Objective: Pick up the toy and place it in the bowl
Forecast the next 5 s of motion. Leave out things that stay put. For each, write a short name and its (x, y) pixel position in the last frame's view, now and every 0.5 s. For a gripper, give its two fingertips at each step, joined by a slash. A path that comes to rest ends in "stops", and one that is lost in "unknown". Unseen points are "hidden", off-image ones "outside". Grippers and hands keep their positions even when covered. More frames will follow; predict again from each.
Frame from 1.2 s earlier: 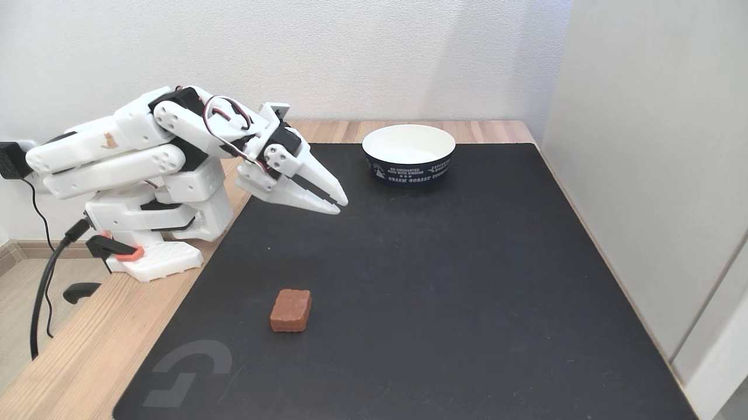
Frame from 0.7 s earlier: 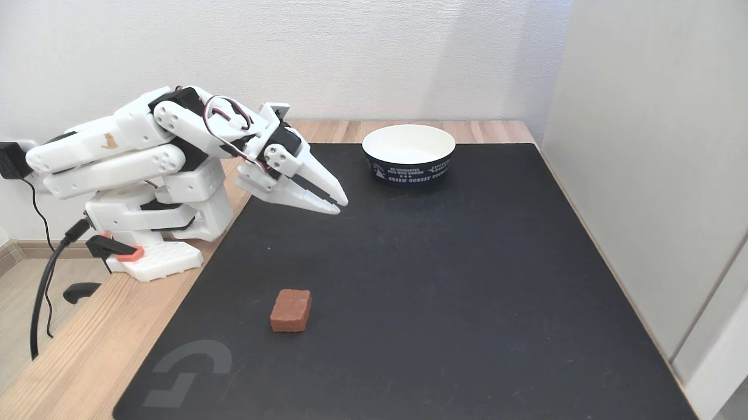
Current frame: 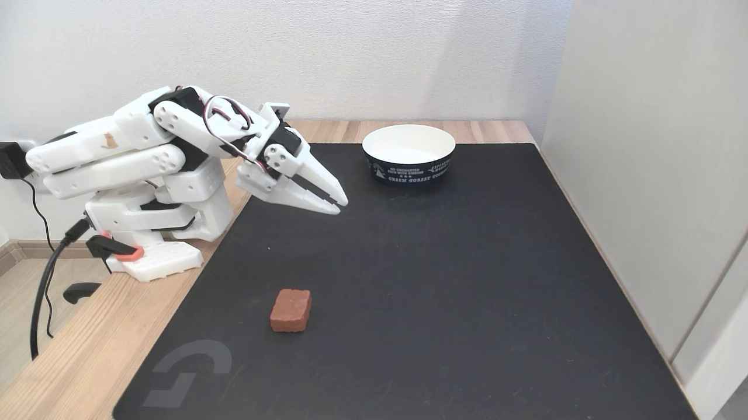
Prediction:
gripper: (341, 213)/(341, 213) (341, 215)/(365, 187) (308, 170)/(341, 142) (246, 249)/(294, 250) (272, 294)/(323, 303) (286, 292)/(336, 298) (270, 288)/(318, 298) (264, 286)/(313, 291) (252, 292)/(302, 299) (249, 296)/(299, 301) (253, 310)/(303, 315)

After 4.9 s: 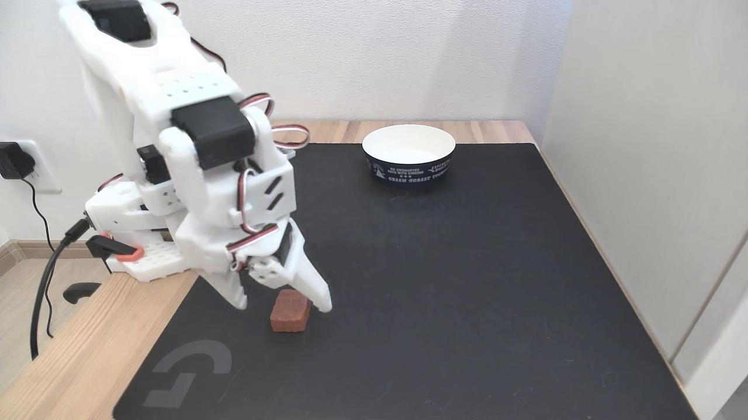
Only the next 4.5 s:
brown toy block: (291, 310) (291, 310) (291, 311) (303, 303) (381, 186) (416, 114) (414, 126) (422, 148) (425, 156) (425, 156)
gripper: (248, 307)/(299, 313) (253, 323)/(301, 329) (262, 321)/(284, 323) (266, 319)/(273, 320) (409, 168)/(414, 164) (420, 111)/(422, 107) (416, 144)/(419, 141) (408, 153)/(418, 143) (419, 108)/(420, 107) (372, 176)/(372, 176)

